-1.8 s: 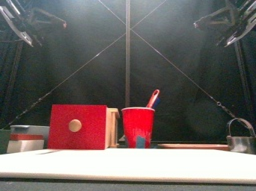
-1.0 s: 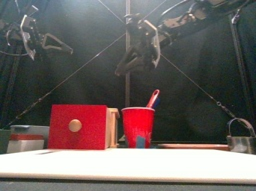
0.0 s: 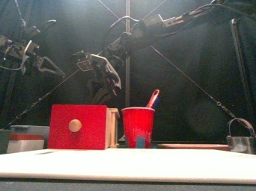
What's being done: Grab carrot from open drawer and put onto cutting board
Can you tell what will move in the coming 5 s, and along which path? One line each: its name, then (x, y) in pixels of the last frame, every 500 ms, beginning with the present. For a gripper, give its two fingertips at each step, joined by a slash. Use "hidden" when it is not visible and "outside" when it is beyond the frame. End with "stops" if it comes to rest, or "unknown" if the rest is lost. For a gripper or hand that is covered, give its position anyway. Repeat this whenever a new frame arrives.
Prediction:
wooden drawer box with red front: (81, 127) (81, 127) (82, 127) (84, 127) (86, 127) (85, 127) (85, 127) (85, 127) (85, 127) (86, 127) (88, 127)
robot's right gripper: (87, 103)/(92, 107) (83, 109)/(92, 115) (83, 113)/(94, 119) (85, 124)/(95, 127) (86, 125)/(94, 128) (85, 103)/(92, 108) (96, 75)/(103, 83) (82, 86)/(94, 99) (85, 102)/(102, 112) (77, 107)/(96, 116) (75, 117)/(94, 125)

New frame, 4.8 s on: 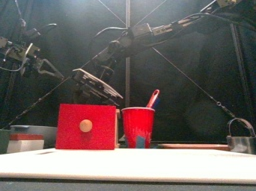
wooden drawer box with red front: (87, 127) (89, 127) (90, 127) (90, 127) (90, 127) (90, 127) (90, 127) (92, 127) (92, 127) (94, 127) (96, 127)
robot's right gripper: (75, 113)/(94, 122) (76, 121)/(95, 128) (77, 125)/(94, 129) (78, 124)/(94, 128) (83, 99)/(95, 104) (82, 99)/(97, 106) (78, 113)/(98, 121) (76, 120)/(96, 127) (79, 125)/(98, 129) (84, 131)/(101, 133) (85, 131)/(100, 133)

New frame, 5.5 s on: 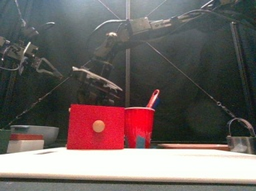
orange toy carrot: hidden (102, 90) (149, 86) (162, 125) (166, 142) (169, 143) (175, 143) stops
robot's left gripper: (57, 73)/(57, 73) (58, 71)/(58, 71) (58, 70)/(58, 70) (60, 69)/(60, 69) (60, 68)/(60, 68) (60, 67)/(60, 67) (67, 64)/(67, 64) (63, 79)/(63, 79) (59, 89)/(59, 89) (67, 104)/(67, 104) (68, 109)/(68, 109)
robot's right gripper: (82, 104)/(97, 108) (99, 77)/(113, 84) (143, 84)/(163, 90) (140, 121)/(169, 131) (141, 124)/(177, 136) (137, 100)/(165, 114) (144, 87)/(158, 99) (146, 96)/(147, 97) (136, 108)/(137, 109) (127, 112)/(128, 112) (124, 113)/(125, 114)

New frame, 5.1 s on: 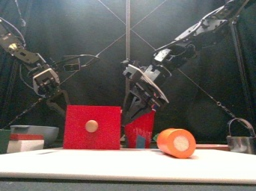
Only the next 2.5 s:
robot's left gripper: (69, 109)/(69, 109) (68, 107)/(68, 107) (61, 101)/(61, 101) (62, 100)/(62, 100) (62, 87)/(62, 87) (65, 69)/(65, 69)
robot's right gripper: (122, 113)/(124, 114) (120, 116)/(121, 116) (117, 112)/(118, 113) (118, 113)/(120, 114) (126, 96)/(127, 97) (142, 68)/(142, 70)

